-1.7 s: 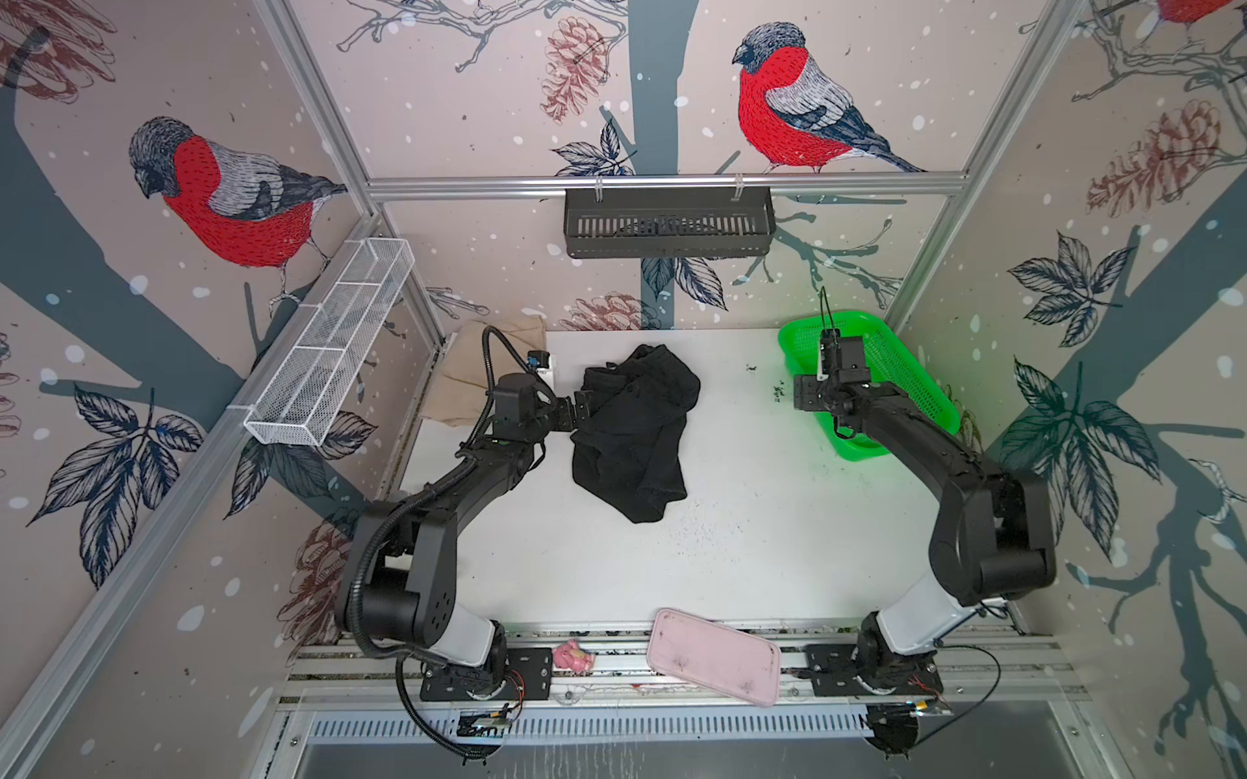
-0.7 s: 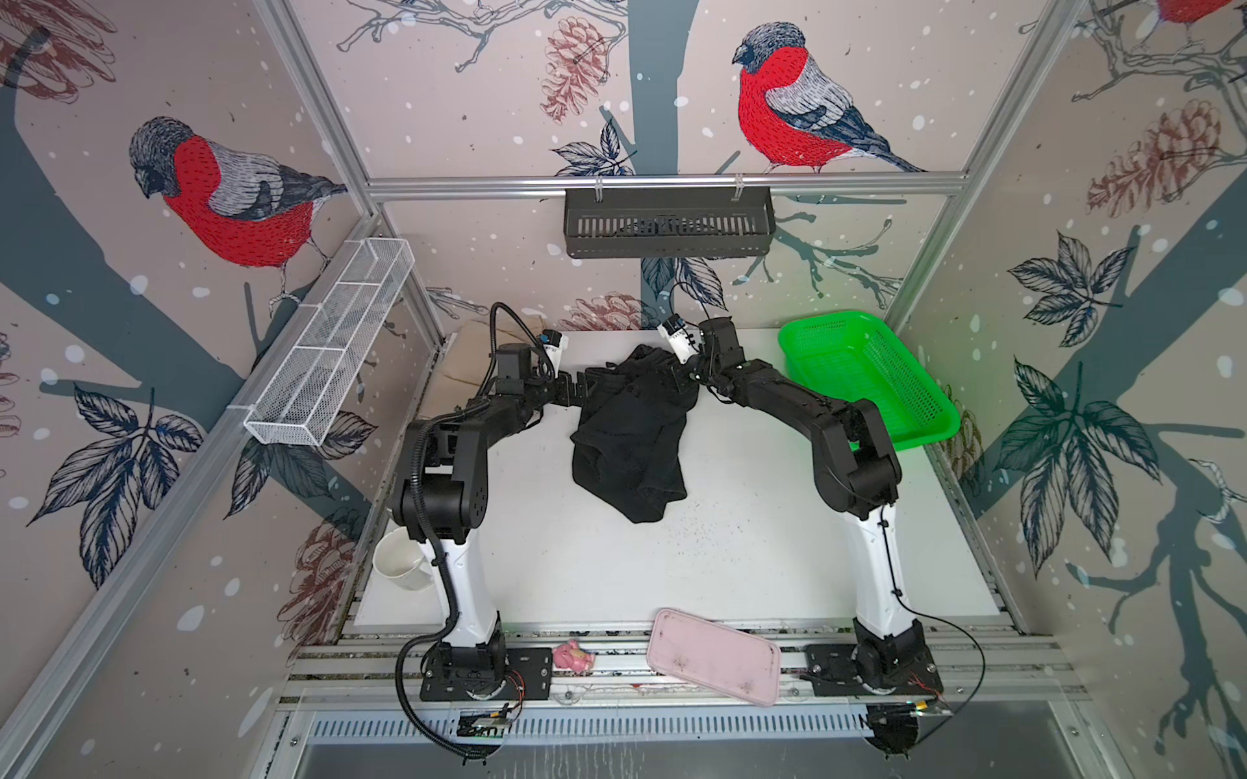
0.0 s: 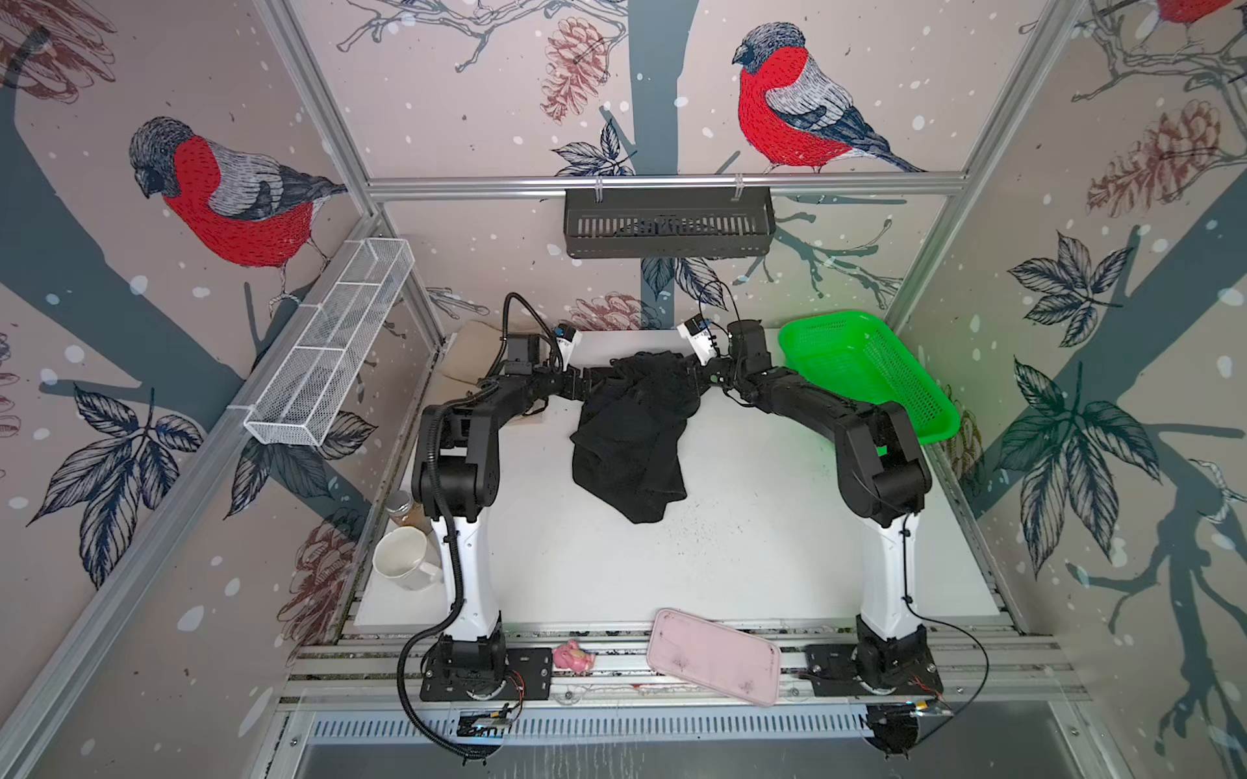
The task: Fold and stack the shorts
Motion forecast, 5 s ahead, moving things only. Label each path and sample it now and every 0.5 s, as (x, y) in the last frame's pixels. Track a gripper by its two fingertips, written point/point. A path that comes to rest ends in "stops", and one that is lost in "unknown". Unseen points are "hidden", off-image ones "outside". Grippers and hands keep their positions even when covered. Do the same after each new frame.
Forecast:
black shorts: (635, 430) (629, 415) (623, 399) (628, 380) (641, 388) (643, 435) (642, 451) (634, 445) (631, 446) (630, 446) (639, 435)
left gripper: (594, 386)/(594, 380) (584, 367)/(584, 360) (573, 348)/(573, 341) (552, 338)/(552, 330) (517, 349)/(517, 338) (520, 364)/(520, 353) (558, 365)/(559, 357) (572, 360)/(574, 345) (607, 439)/(608, 409) (627, 508)/(629, 477) (648, 533)/(658, 504)
right gripper: (699, 368)/(701, 376) (702, 357)/(704, 365) (705, 346)/(707, 353) (726, 331)/(727, 340) (767, 329)/(767, 338) (768, 347)/(769, 356) (726, 352)/(728, 360) (698, 348)/(703, 361) (728, 405)/(734, 430) (754, 465)/(756, 488) (772, 441)/(773, 454)

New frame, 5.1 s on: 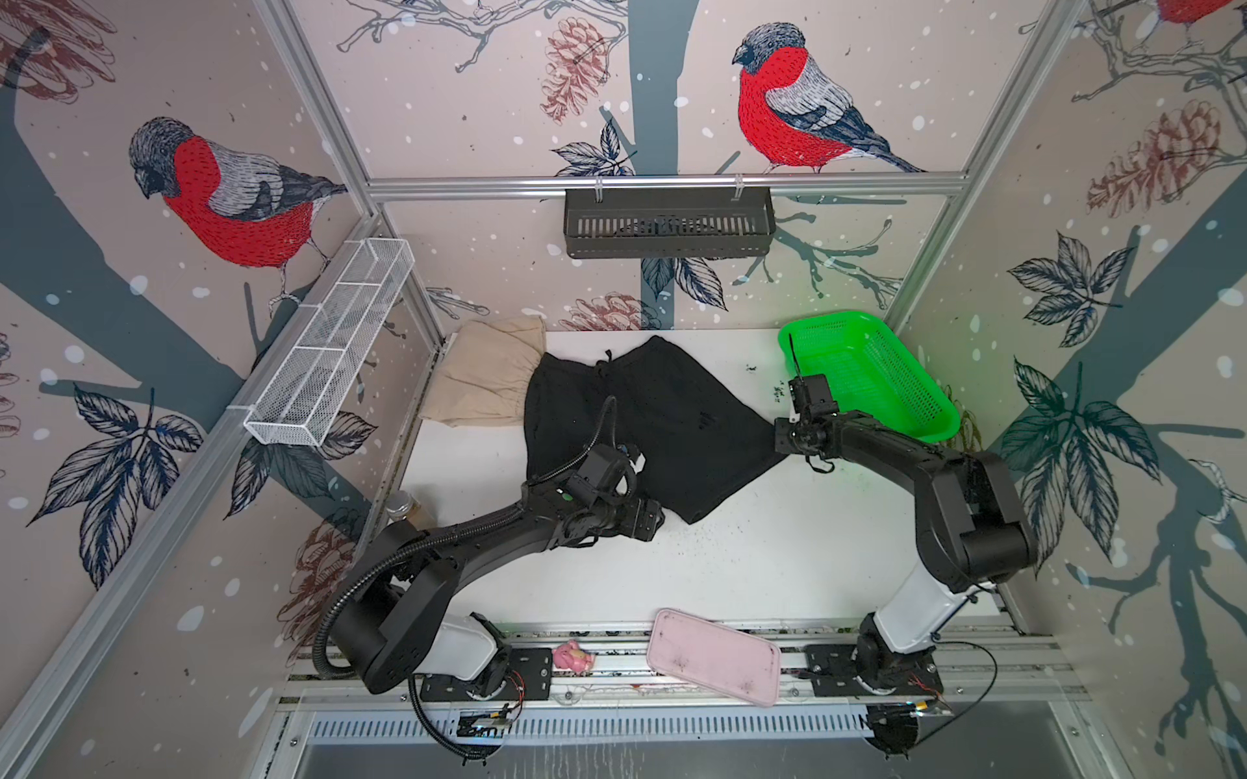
black shorts: (641, 432) (642, 435) (643, 436) (649, 441) (662, 450) (669, 455) (672, 449) (664, 430) (653, 428) (655, 430) (678, 444)
left gripper: (653, 538)/(664, 508) (610, 485)/(613, 452) (582, 456)/(580, 422) (587, 458)/(585, 425) (610, 445)/(611, 414) (640, 419)/(649, 394) (644, 397)/(657, 375) (617, 380)/(626, 356) (621, 370)/(625, 343) (612, 400)/(613, 370) (594, 438)/(592, 409)
right gripper: (776, 432)/(777, 444) (682, 481)/(691, 500) (624, 510)/(638, 533) (644, 513)/(656, 535) (691, 511)/(700, 534) (724, 493)/(729, 520) (745, 476)/(749, 502) (737, 467)/(744, 488) (692, 508)/(697, 532) (685, 532)/(691, 555) (746, 543)/(748, 561)

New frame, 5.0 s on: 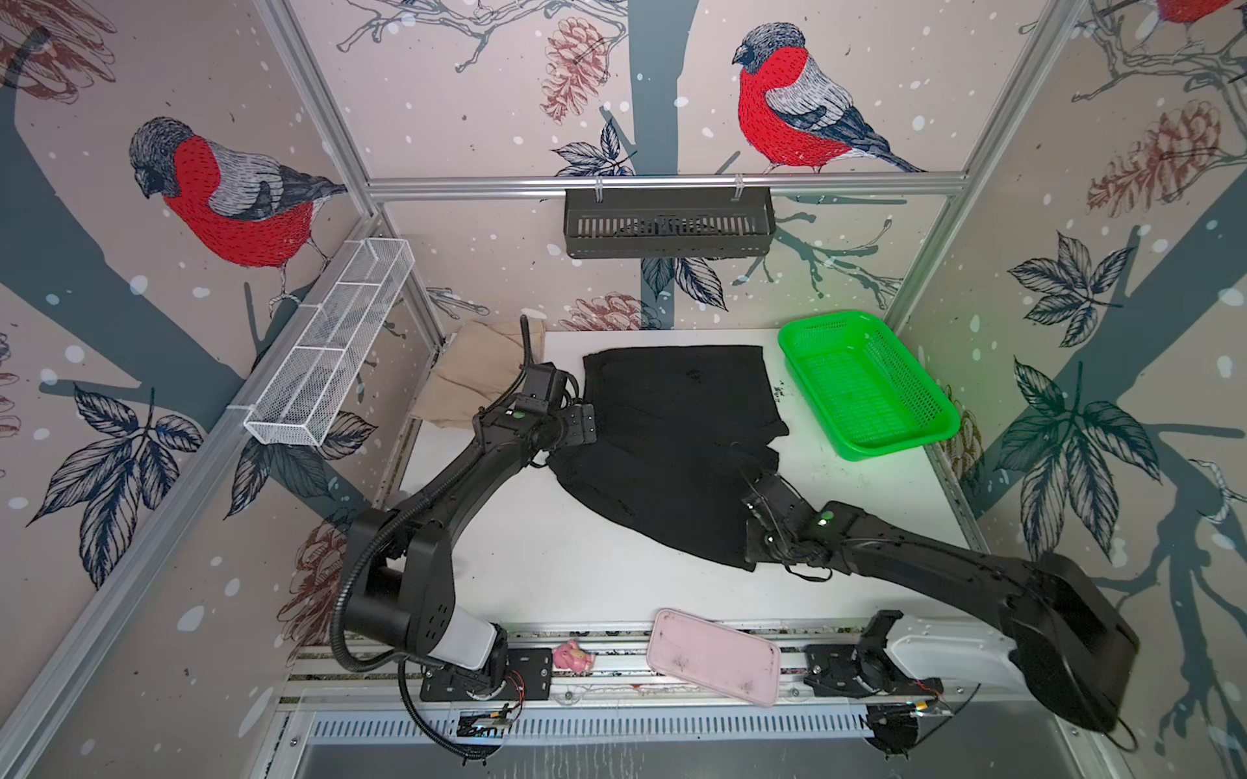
left gripper: (594, 438)/(592, 409) (571, 473)/(563, 444) (575, 469)/(567, 442) (567, 471)/(561, 454) (566, 469)/(563, 458) (559, 458)/(557, 450) (541, 467)/(539, 459) (539, 466)/(537, 458) (546, 437)/(544, 430) (540, 438)/(538, 430) (537, 449)/(535, 442)
right gripper: (746, 543)/(748, 561) (750, 547)/(752, 571) (744, 549)/(746, 569) (754, 553)/(754, 569) (755, 553)/(755, 564) (766, 534)/(764, 544) (782, 508)/(782, 517) (784, 440)/(784, 448) (763, 373)/(765, 381) stops

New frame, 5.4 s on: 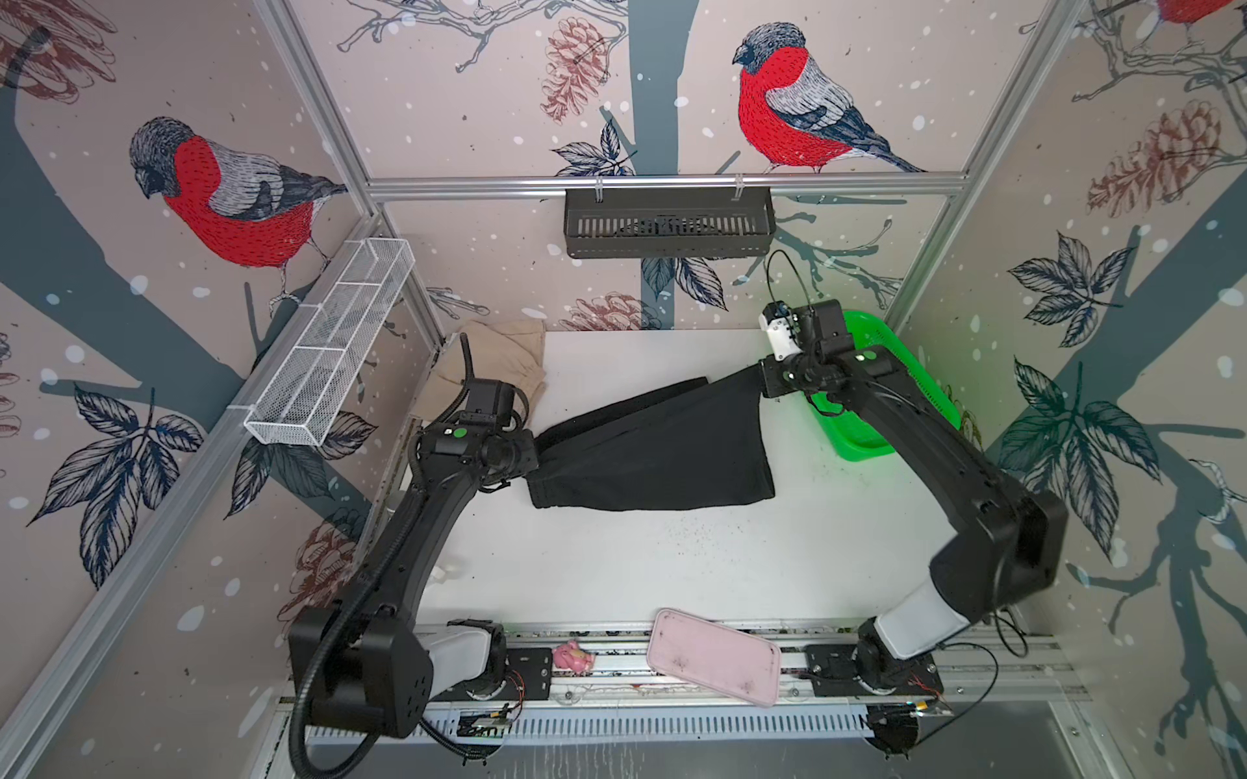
left gripper: (536, 460)/(534, 452) (536, 444)/(536, 436) (536, 436)/(534, 419) (543, 410)/(537, 384) (583, 442)/(577, 414) (584, 435)/(581, 409) (588, 423)/(585, 401) (590, 425)/(588, 404) (602, 430)/(600, 406) (561, 425)/(556, 395) (540, 437)/(533, 405)
right gripper: (762, 374)/(764, 382) (733, 351)/(735, 358) (721, 351)/(727, 368) (719, 349)/(727, 370) (741, 436)/(745, 462) (749, 439)/(753, 465) (743, 439)/(747, 463) (753, 446)/(755, 467) (769, 435)/(774, 460) (646, 449)/(659, 474) (583, 468)/(598, 488)

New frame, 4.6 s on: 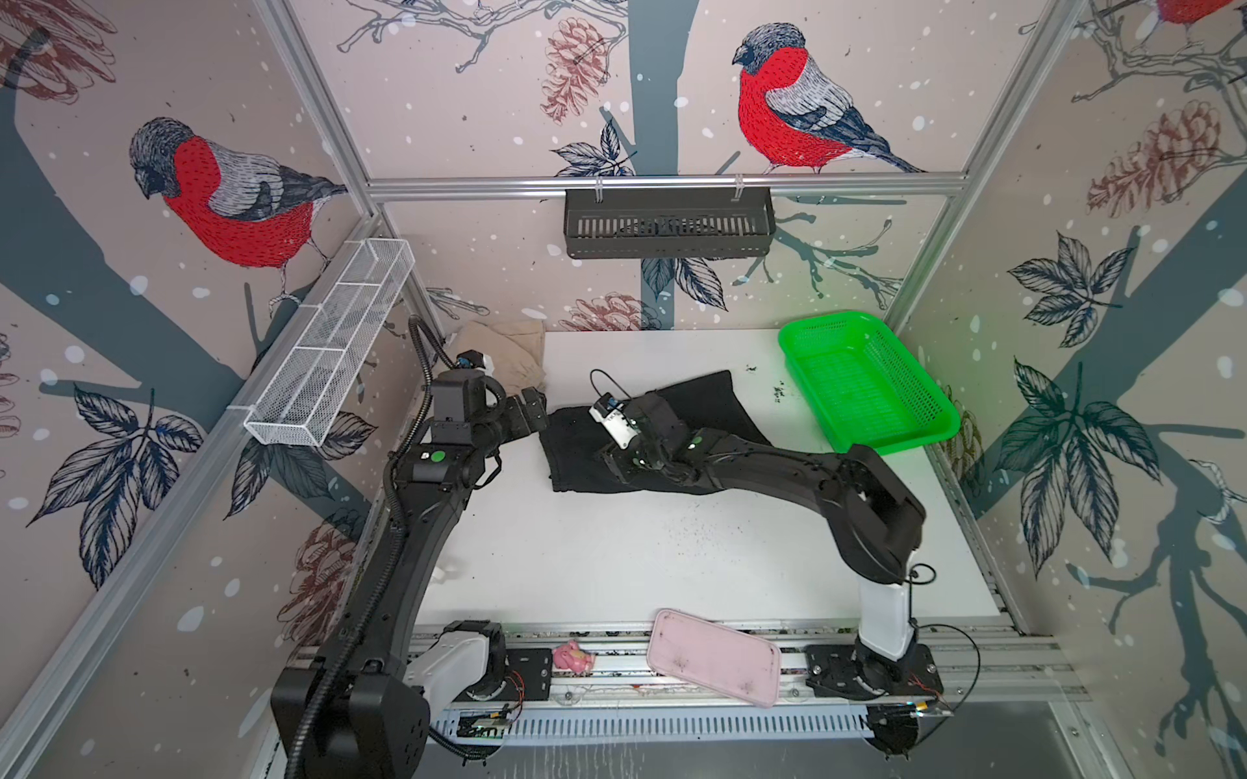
black shorts: (661, 438) (661, 440) (677, 444) (682, 444) (682, 444) (682, 444) (681, 444) (679, 444) (678, 444) (674, 442) (636, 448)
left gripper: (546, 423)/(540, 391) (538, 443)/(531, 410) (541, 449)/(534, 416) (543, 457)/(536, 424) (529, 458)/(520, 426) (540, 468)/(529, 440) (550, 480)/(542, 453) (558, 487)/(553, 460) (568, 482)/(563, 460) (563, 471)/(559, 462) (543, 435)/(541, 427)
right gripper: (604, 456)/(620, 479) (575, 472)/(590, 492) (597, 486)/(610, 504) (602, 523)/(626, 541) (596, 529)/(611, 545) (602, 526)/(619, 540) (605, 523)/(625, 538) (605, 523)/(624, 538) (605, 522)/(625, 537) (594, 495)/(622, 516) (638, 495)/(656, 512)

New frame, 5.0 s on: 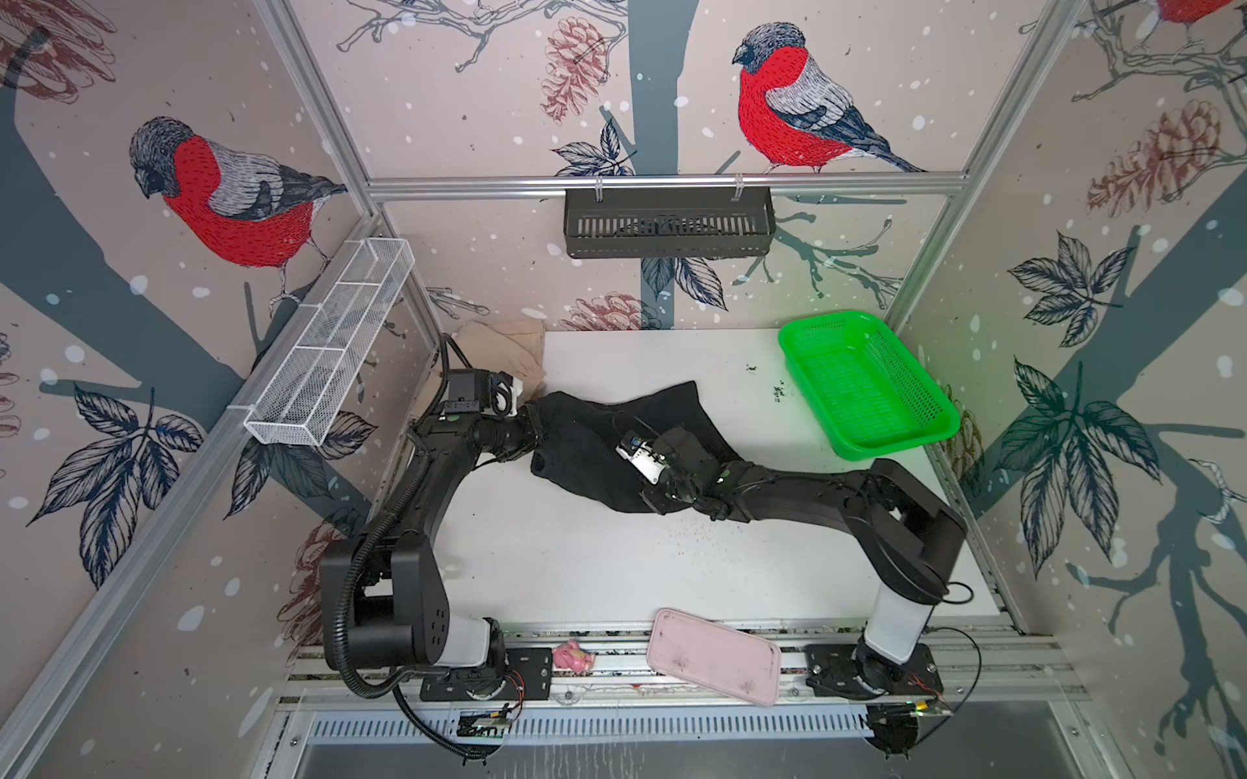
black shorts: (633, 448) (613, 456) (608, 460) (605, 458) (604, 458) (589, 451) (583, 451) (583, 455) (596, 464) (604, 478) (606, 483)
left gripper: (542, 432)/(540, 425) (528, 418)/(526, 410) (524, 411)/(522, 403) (524, 411)/(522, 403) (524, 411)/(522, 403) (518, 403)/(516, 395) (516, 401)/(514, 393) (521, 406)/(519, 398) (546, 408)/(544, 401) (605, 423)/(604, 415) (639, 440)/(639, 432)
right gripper: (641, 495)/(659, 512) (592, 511)/(611, 528) (613, 432)/(624, 449) (594, 422)/(607, 441) (596, 421)/(610, 440) (554, 487)/(572, 505) (569, 488)/(585, 506) (635, 508)/(653, 527) (637, 536)/(653, 554) stops

